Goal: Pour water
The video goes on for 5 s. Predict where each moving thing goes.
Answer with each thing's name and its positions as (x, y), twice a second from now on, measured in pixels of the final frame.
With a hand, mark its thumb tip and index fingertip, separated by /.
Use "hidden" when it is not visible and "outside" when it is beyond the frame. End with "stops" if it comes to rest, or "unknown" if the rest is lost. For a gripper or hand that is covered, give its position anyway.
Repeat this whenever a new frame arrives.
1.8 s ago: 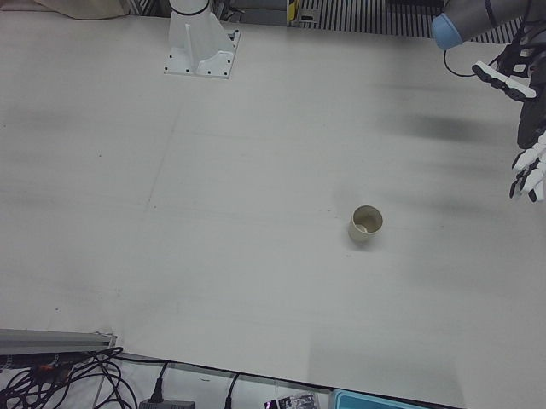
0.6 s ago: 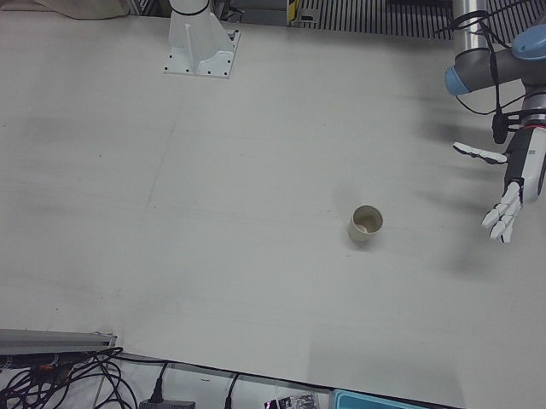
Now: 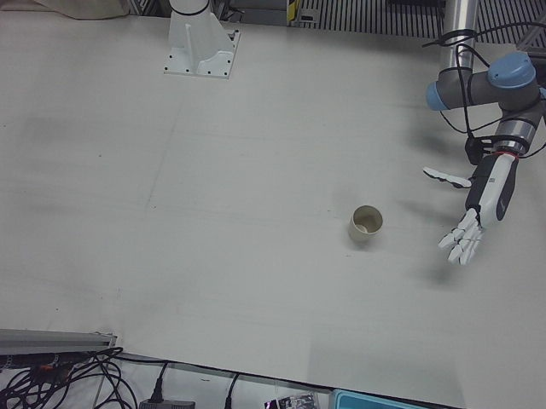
beige cup: (365, 224) (365, 224) (365, 224) (365, 224) (363, 220) (362, 216) (354, 212) (342, 208) (327, 204) (324, 203) (328, 205)
five-fingered robot hand: (424, 170)/(439, 246) (402, 176)/(413, 251) (380, 183)/(387, 256) (361, 188)/(363, 258) (359, 188)/(359, 245) (357, 188)/(355, 232) (348, 183)/(346, 228) (334, 182)/(333, 224) (315, 183)/(316, 220) (311, 185)/(311, 219) (318, 185)/(314, 220)

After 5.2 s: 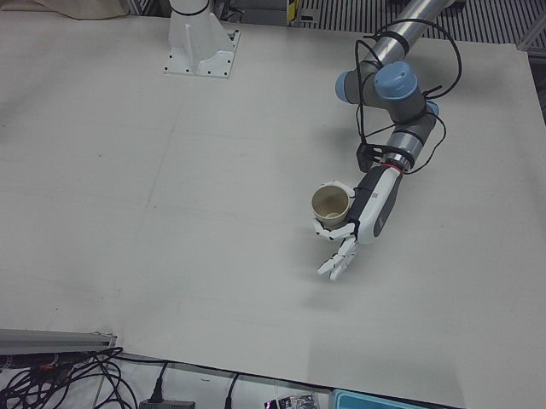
beige cup: (330, 206) (318, 200) (279, 192) (190, 178) (142, 162) (94, 147) (82, 147) (76, 149) (84, 157) (92, 165) (138, 180)
five-fingered robot hand: (321, 186)/(315, 220) (310, 180)/(301, 214) (276, 172)/(263, 206) (194, 159)/(175, 193) (149, 145)/(129, 178) (104, 132)/(82, 163) (93, 132)/(69, 162) (87, 135)/(63, 164) (94, 141)/(71, 172) (101, 148)/(79, 179) (143, 162)/(124, 193)

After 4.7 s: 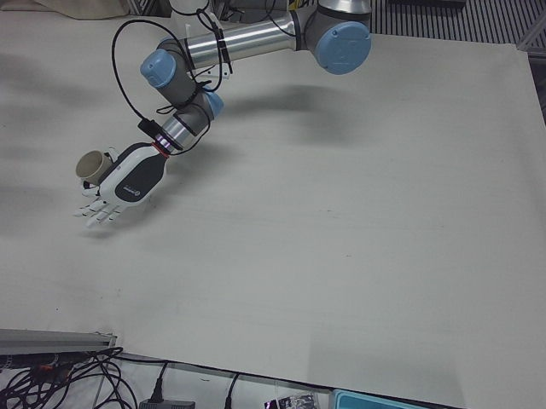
beige cup: (96, 169) (167, 188) (238, 207) (305, 225) (339, 236) (348, 238) (354, 240) stops
stack of white paper cups: hidden hidden hidden (66, 167) (79, 171) (74, 170) (67, 168) (66, 167) (69, 168) (71, 171) (48, 198)
metal reacher tool: hidden hidden hidden hidden hidden hidden hidden hidden hidden (45, 176) (28, 206)
five-fingered robot hand: (104, 151)/(82, 181) (169, 169)/(152, 200) (234, 187)/(222, 219) (295, 205)/(289, 236) (323, 222)/(326, 248) (352, 221)/(368, 277) (381, 219)/(411, 307) (389, 199)/(418, 307) (374, 161)/(387, 275) (360, 125)/(359, 244) (366, 108)/(374, 239)

